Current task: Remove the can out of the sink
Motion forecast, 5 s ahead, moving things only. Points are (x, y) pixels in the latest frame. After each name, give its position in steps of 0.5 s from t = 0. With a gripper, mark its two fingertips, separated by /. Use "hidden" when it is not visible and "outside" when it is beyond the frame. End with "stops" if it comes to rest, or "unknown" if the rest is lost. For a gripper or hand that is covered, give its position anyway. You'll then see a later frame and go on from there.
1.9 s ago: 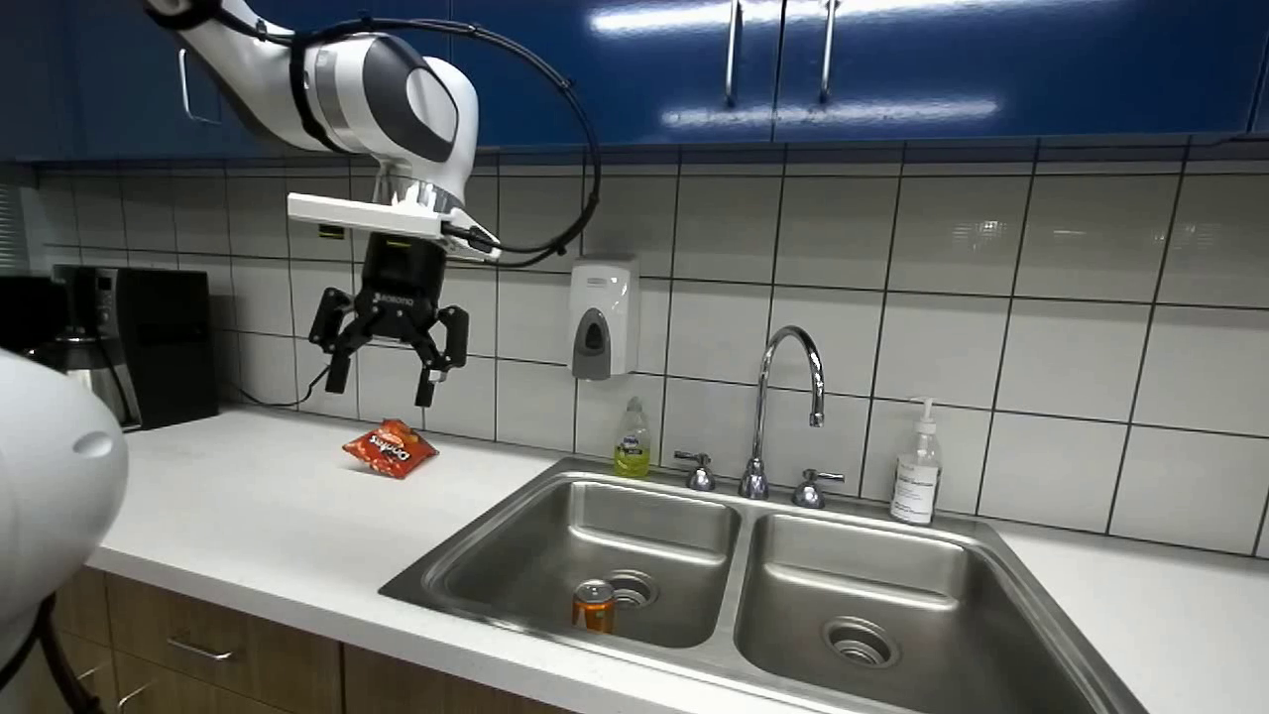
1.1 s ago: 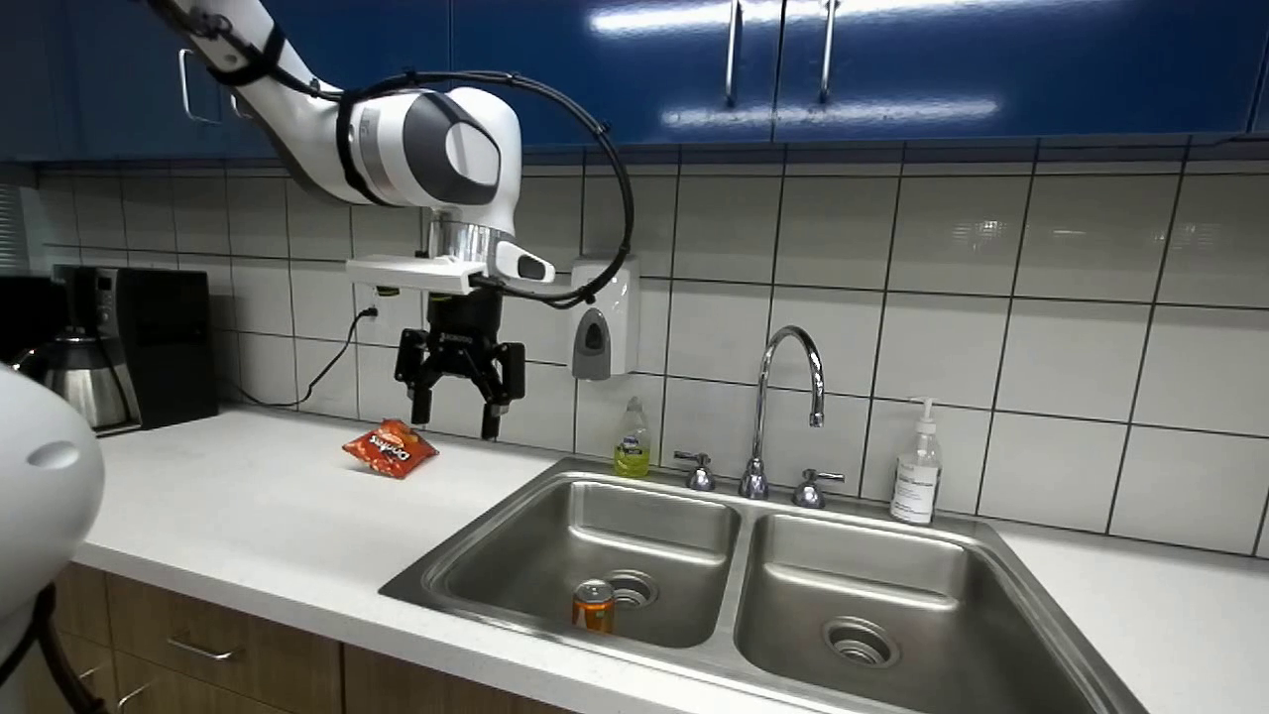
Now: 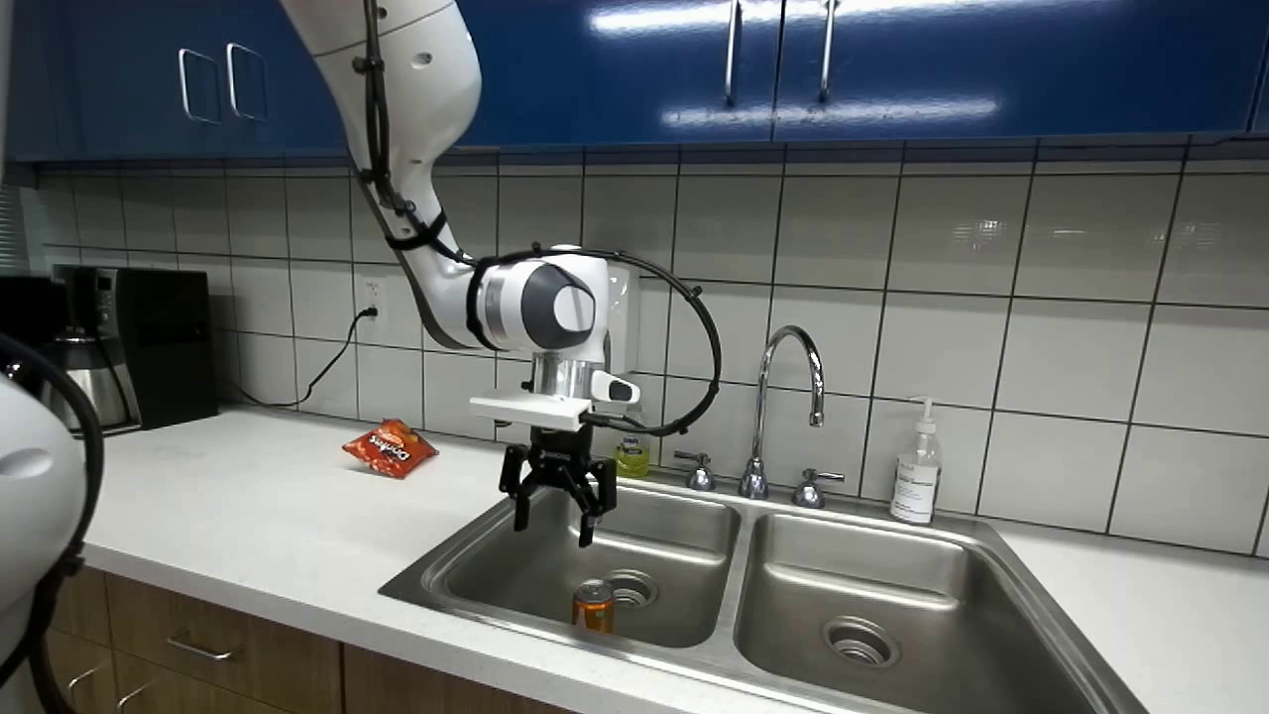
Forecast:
gripper: (584, 545)/(522, 532) (598, 586)/(537, 573) (605, 607)/(545, 592) (613, 610)/(554, 595) (616, 613)/(557, 598) (618, 618)/(560, 603) (620, 618)/(562, 604) (622, 621)/(564, 607) (618, 626)/(573, 615) (614, 627)/(576, 617) (612, 608)/(574, 598)

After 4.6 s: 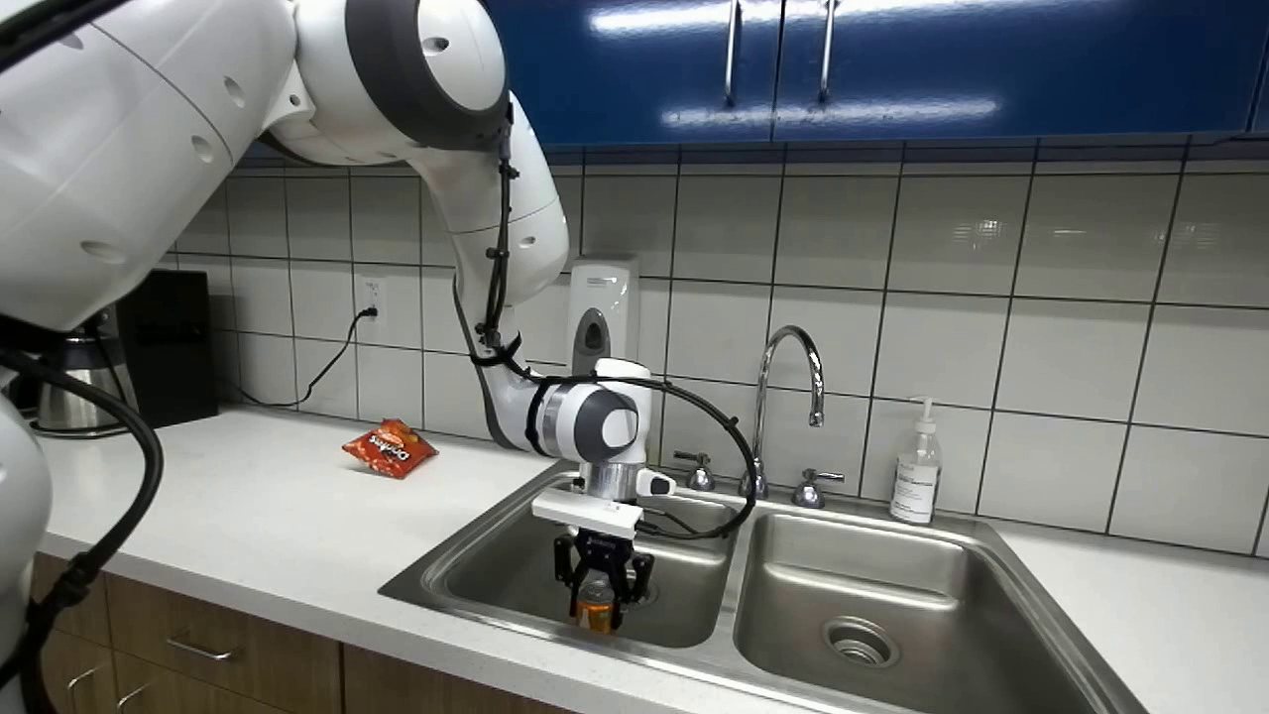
orange soda can: (595, 621) (591, 594) (561, 551) (500, 508) (435, 485) (396, 483) (390, 494) (384, 505) stops
gripper: (614, 627)/(576, 617) (611, 597)/(573, 588) (582, 550)/(542, 541) (526, 505)/(485, 498) (459, 478)/(415, 475) (402, 477)/(356, 476) (395, 489)/(350, 490) (403, 496)/(359, 499) (406, 499)/(358, 501) (418, 475)/(353, 479) (422, 441)/(355, 443)

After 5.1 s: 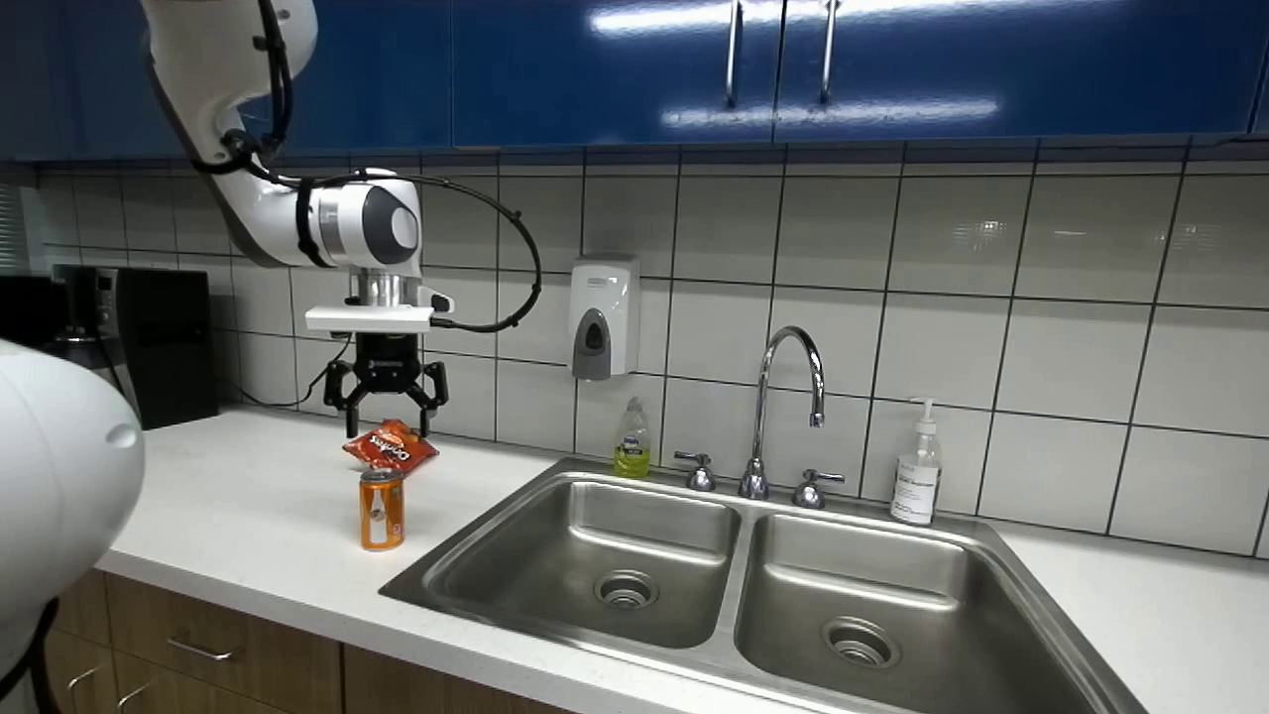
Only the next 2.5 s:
gripper: (423, 435)/(356, 437) (440, 423)/(371, 421) (447, 441)/(375, 433) (444, 455)/(371, 442) (444, 455)/(371, 443) unknown

